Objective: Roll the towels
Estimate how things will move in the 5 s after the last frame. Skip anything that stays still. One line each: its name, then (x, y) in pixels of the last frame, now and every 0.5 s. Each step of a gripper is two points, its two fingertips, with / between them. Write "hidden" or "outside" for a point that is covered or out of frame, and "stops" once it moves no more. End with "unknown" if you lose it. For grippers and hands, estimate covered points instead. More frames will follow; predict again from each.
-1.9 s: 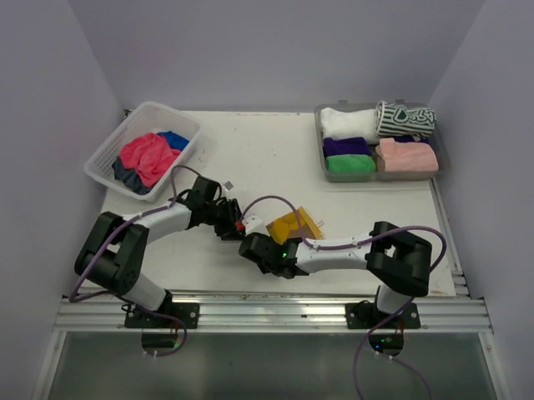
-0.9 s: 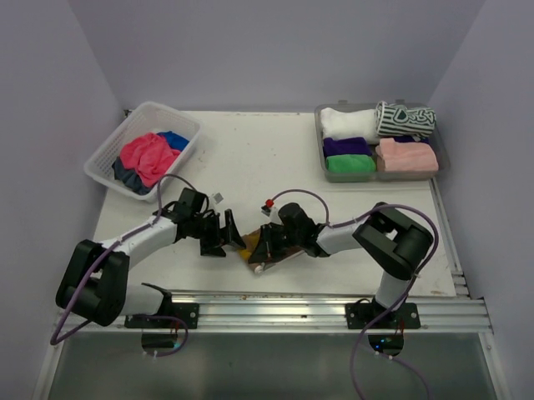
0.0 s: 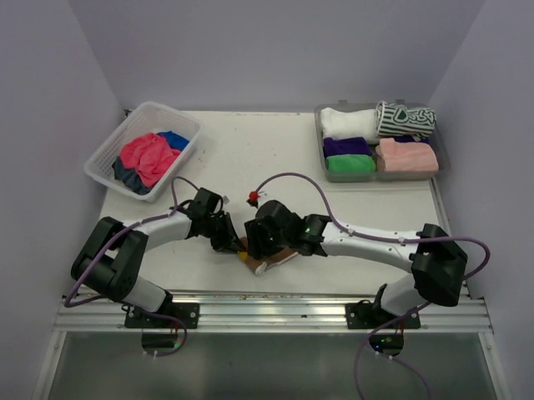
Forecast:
yellow and brown towel: (272, 245) (274, 242) (273, 240) (272, 239) (274, 246) (276, 250) (275, 248) (275, 247) (275, 247) (275, 247) (290, 249)
robot's left gripper: (244, 250)/(244, 250) (242, 251)/(242, 251) (237, 250)/(245, 245) (233, 249)/(250, 238) (239, 249)/(252, 241) (250, 248)/(250, 248) (247, 249)/(247, 249) (247, 249)/(247, 249) (247, 249)/(247, 249) (246, 248)/(247, 248) (235, 237)/(247, 227)
robot's right gripper: (249, 252)/(262, 246) (245, 274)/(255, 260) (253, 262)/(253, 262) (257, 259)/(257, 258) (255, 259)/(255, 259) (252, 261)/(261, 260) (239, 262)/(250, 253) (247, 263)/(255, 253) (243, 266)/(252, 255) (251, 259)/(251, 259) (266, 258)/(267, 258)

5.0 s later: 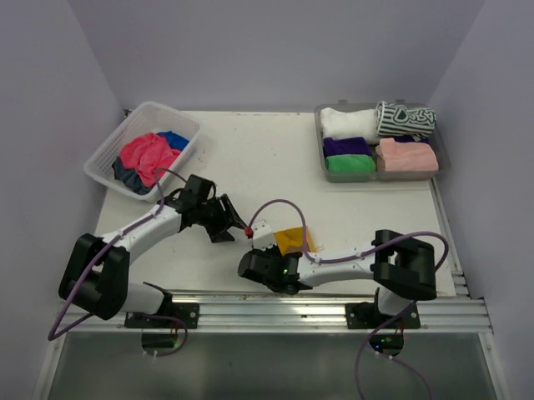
yellow and brown towel: (290, 249) (289, 251) (288, 258) (284, 260) (282, 259) (267, 254) (261, 251) (259, 249) (261, 248) (266, 246) (271, 246)
robot's left gripper: (235, 238)/(247, 228) (235, 235)/(248, 225) (248, 246)/(265, 238) (262, 254)/(270, 250) (264, 251)/(264, 251) (241, 248)/(242, 248) (238, 250)/(238, 250) (237, 251)/(237, 251) (237, 251)/(238, 251) (238, 251)/(238, 251) (229, 247)/(243, 237)
robot's right gripper: (265, 259)/(266, 258) (275, 258)/(275, 258) (274, 266)/(274, 266) (267, 268)/(267, 268) (260, 262)/(266, 267) (272, 253)/(284, 254) (284, 253)/(286, 253) (281, 247)/(296, 242) (233, 267)/(246, 253) (244, 264)/(246, 261) (261, 253)/(261, 253)

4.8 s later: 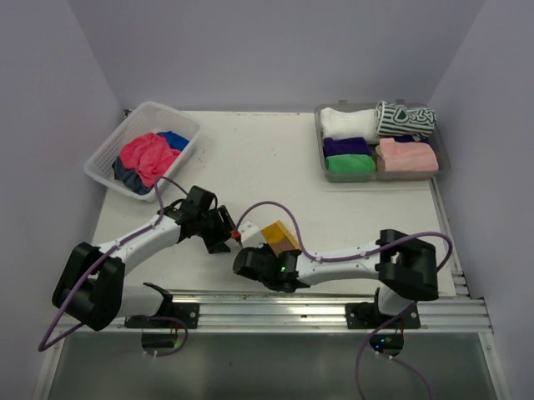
yellow and brown towel: (272, 245) (270, 247) (268, 251) (268, 255) (268, 255) (269, 252) (270, 251) (270, 249) (264, 247) stops
robot's left gripper: (231, 249)/(244, 240) (231, 247)/(247, 235) (241, 254)/(258, 244) (252, 247)/(256, 245) (251, 248)/(256, 246) (251, 247)/(255, 245) (251, 247)/(255, 245) (250, 248)/(254, 246) (232, 234)/(247, 223) (229, 234)/(245, 222) (237, 247)/(255, 239)
robot's right gripper: (259, 258)/(259, 258) (259, 256)/(259, 256) (256, 258)/(256, 258) (253, 257)/(260, 258) (236, 267)/(250, 258) (248, 266)/(260, 257) (250, 265)/(262, 255) (256, 261)/(261, 257) (254, 257)/(255, 256) (258, 255)/(259, 255) (259, 253)/(260, 254)

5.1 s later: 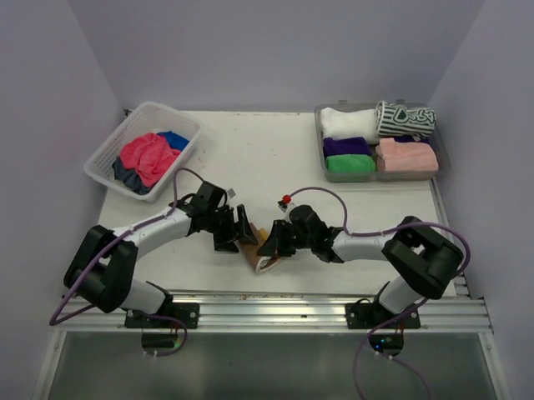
yellow and brown towel: (262, 248) (264, 251) (263, 252) (262, 250) (263, 250) (264, 249) (264, 250) (265, 251) (264, 252) (264, 250) (280, 231)
robot's left gripper: (239, 250)/(257, 242) (246, 250)/(257, 245) (247, 250)/(258, 245) (247, 251)/(258, 245) (246, 251)/(258, 245) (239, 242)/(256, 233) (241, 242)/(258, 233) (249, 248)/(265, 240) (249, 248)/(265, 240) (249, 238)/(265, 230) (236, 222)/(251, 212)
robot's right gripper: (259, 254)/(260, 254) (261, 254)/(271, 254) (242, 260)/(259, 247) (249, 265)/(264, 248) (251, 266)/(264, 251) (260, 257)/(265, 253) (261, 255)/(266, 253) (258, 261)/(274, 254) (255, 261)/(272, 255) (260, 257)/(264, 256) (272, 253)/(277, 252)

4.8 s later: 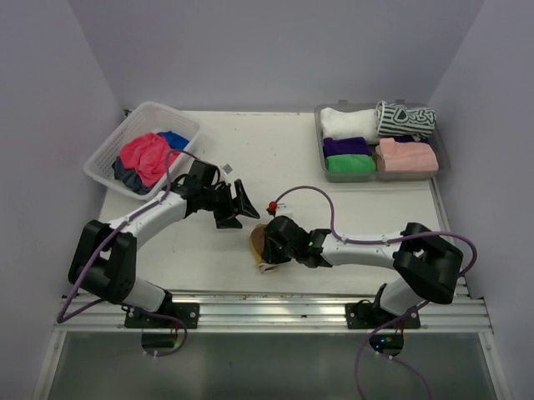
yellow and brown towel: (265, 248) (308, 201) (350, 154) (352, 136) (349, 139) stops
robot's left gripper: (242, 225)/(258, 216) (219, 208)/(233, 197) (215, 208)/(229, 197) (216, 210)/(230, 199) (216, 211)/(229, 200) (216, 213)/(229, 202) (216, 215)/(230, 203) (217, 215)/(230, 204) (217, 216)/(230, 205) (217, 214)/(230, 203) (212, 200)/(226, 190)
robot's right gripper: (264, 256)/(269, 255) (300, 227)/(305, 228) (349, 156)/(353, 160) (354, 129)/(357, 133) (348, 143)/(350, 147) (344, 145)/(345, 149) (339, 137)/(346, 157) (345, 126)/(356, 152) (343, 123)/(357, 145) (357, 90)/(377, 112) (386, 160)/(418, 176)

